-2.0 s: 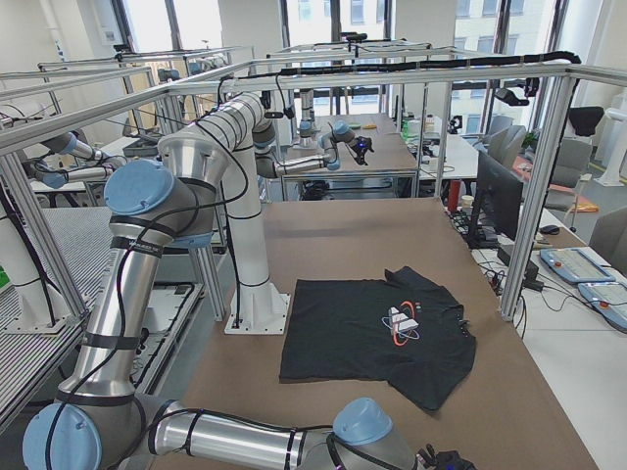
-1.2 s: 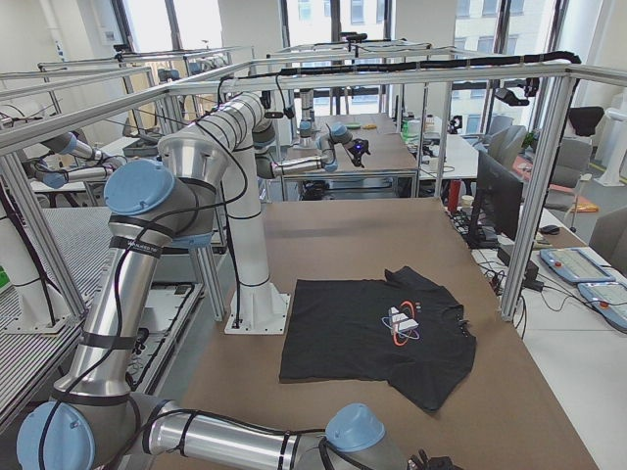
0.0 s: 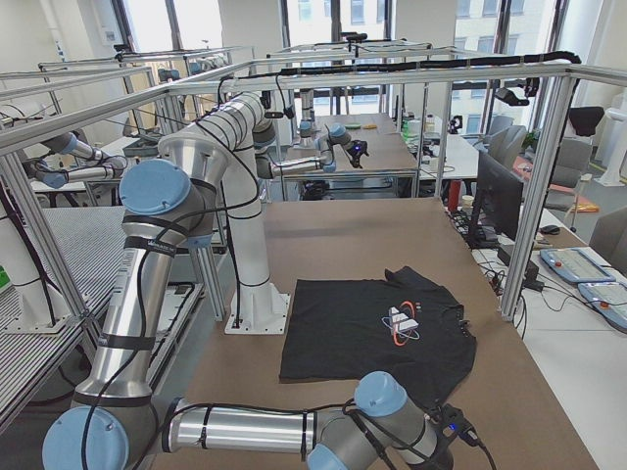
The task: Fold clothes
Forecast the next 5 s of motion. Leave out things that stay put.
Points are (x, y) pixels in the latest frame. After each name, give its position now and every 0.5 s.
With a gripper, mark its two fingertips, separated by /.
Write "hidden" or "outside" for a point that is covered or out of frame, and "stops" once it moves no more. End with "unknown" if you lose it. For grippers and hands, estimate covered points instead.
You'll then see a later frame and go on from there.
left gripper: outside outside outside (437, 414)/(435, 410) (437, 415)/(436, 412) (435, 402)/(434, 401) (429, 375)/(428, 373) (423, 347)/(422, 345) (424, 342)/(423, 340) (427, 344)/(426, 342) (430, 345)/(429, 343)
right gripper: (355, 169)/(362, 168) (355, 170)/(362, 169) (355, 170)/(362, 169) (355, 170)/(362, 170) (355, 171)/(361, 170) (355, 172)/(361, 171) (355, 172)/(361, 171) (355, 172)/(361, 171) (359, 177)/(364, 175) (364, 182)/(368, 180) (369, 187)/(373, 184)

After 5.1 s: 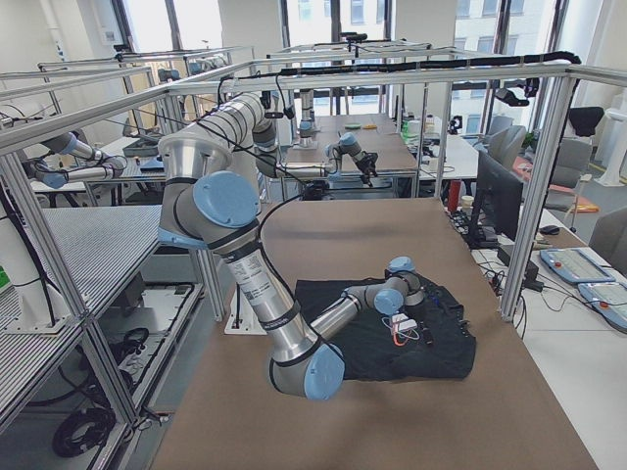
left gripper: (430, 346)/(429, 344) (428, 346)/(427, 343) (426, 347)/(425, 343) (425, 348)/(424, 343) (425, 349)/(424, 344) (424, 350)/(423, 345) (424, 351)/(424, 346) (425, 352)/(424, 347) (425, 353)/(424, 348) (425, 354)/(424, 349) (411, 351)/(410, 346)
right gripper: (369, 188)/(373, 185) (383, 217)/(385, 214) (396, 247)/(397, 243) (403, 261)/(403, 257) (405, 264)/(405, 261) (407, 268)/(407, 265) (408, 267)/(408, 265) (408, 264)/(408, 262) (410, 266)/(410, 264) (413, 276)/(413, 274) (401, 275)/(401, 273)

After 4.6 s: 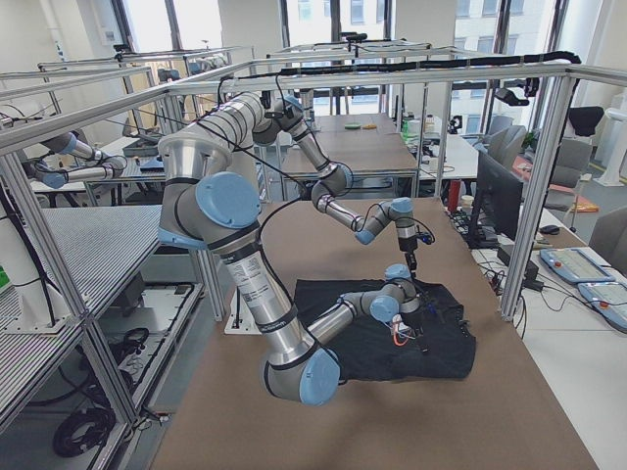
left gripper: (425, 354)/(424, 350) (408, 350)/(407, 345) (391, 345)/(390, 341) (340, 349)/(340, 344) (307, 361)/(307, 356) (277, 373)/(278, 368) stops
right gripper: (413, 278)/(413, 276) (399, 275)/(399, 273) (384, 272)/(385, 269) (363, 268)/(365, 265) (360, 267)/(362, 264) (360, 267)/(362, 264) (360, 267)/(362, 264) (360, 267)/(362, 264) (359, 267)/(361, 264) (354, 267)/(356, 264) (339, 265)/(341, 262)

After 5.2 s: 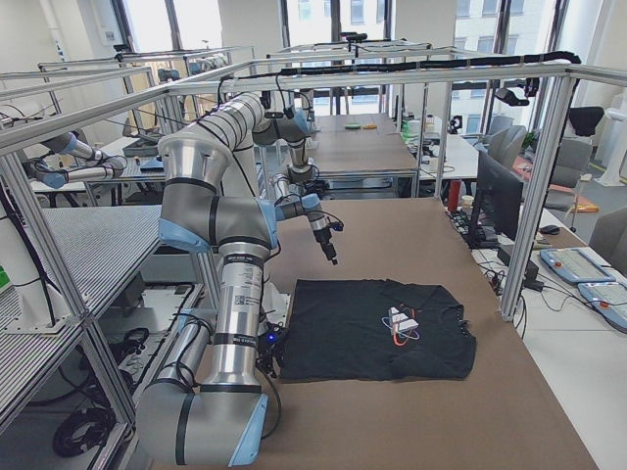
left gripper: (278, 379)/(279, 374) (278, 381)/(279, 377) (279, 380)/(280, 378) (280, 377)/(281, 375) (281, 372)/(282, 370) (282, 367)/(283, 365) (282, 365)/(283, 363) (282, 365)/(283, 363) (282, 365)/(283, 363) (283, 364)/(284, 362) (296, 358)/(297, 356)
right gripper: (334, 264)/(336, 261) (334, 264)/(336, 261) (334, 264)/(336, 261) (334, 264)/(336, 261) (323, 268)/(325, 265) (310, 273)/(312, 270) (303, 277)/(305, 274) (299, 281)/(300, 278) (298, 279)/(299, 277) (298, 275)/(299, 273) (308, 267)/(309, 265)

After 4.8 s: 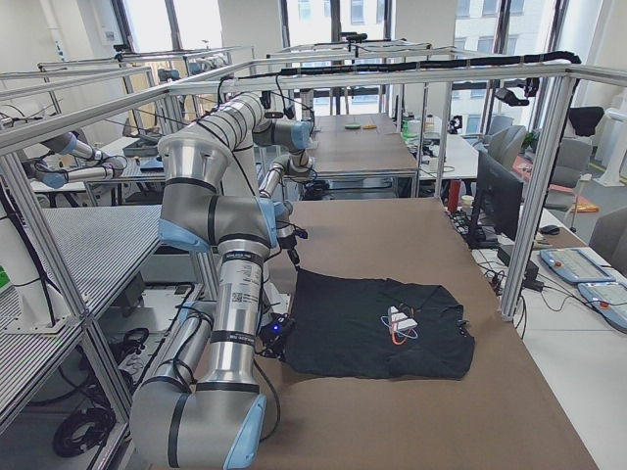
black printed T-shirt: (377, 328) (388, 328) (400, 327) (410, 327) (414, 326) (418, 326) stops
left gripper: (284, 362)/(285, 360) (318, 351)/(319, 350) (352, 341)/(354, 339) (385, 332)/(387, 330) (414, 342)/(416, 340) (442, 352)/(445, 350) (463, 360)/(468, 358) (458, 361)/(469, 358) (448, 361)/(464, 358) (427, 359)/(441, 355) (400, 366)/(413, 362)
right gripper: (298, 270)/(299, 268) (327, 261)/(328, 259) (355, 251)/(357, 250) (383, 243)/(385, 242) (399, 247)/(401, 246) (415, 251)/(417, 250) (428, 256)/(431, 255) (431, 261)/(435, 260) (432, 265)/(438, 263) stops

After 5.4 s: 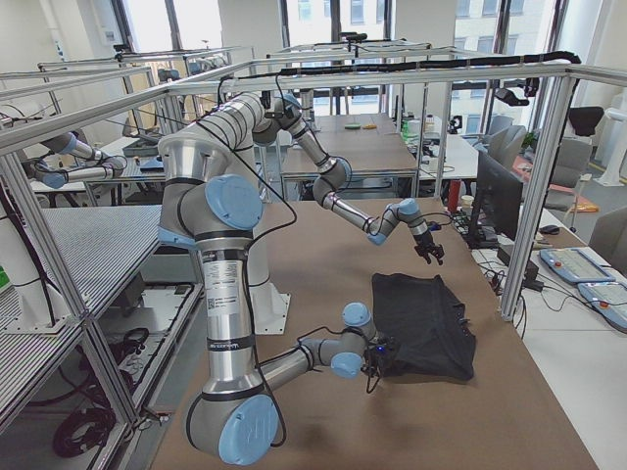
black printed T-shirt: (422, 327) (422, 327) (422, 327) (403, 330) (385, 332) (369, 334) (354, 335) stops
left gripper: (373, 377)/(387, 372) (376, 375)/(385, 372) (380, 373)/(383, 371) (356, 340)/(359, 338) (341, 323)/(345, 321) (334, 320)/(341, 318) (328, 317)/(337, 314) (331, 319)/(340, 316) (334, 321)/(342, 318) stops
right gripper: (429, 263)/(441, 263) (429, 263)/(441, 263) (429, 263)/(441, 263) (430, 263)/(442, 263) (422, 264)/(434, 264) (410, 266)/(421, 266) (398, 269)/(409, 269) (375, 276)/(385, 277) (369, 280)/(377, 280) (369, 282)/(375, 282) (369, 284)/(372, 283)

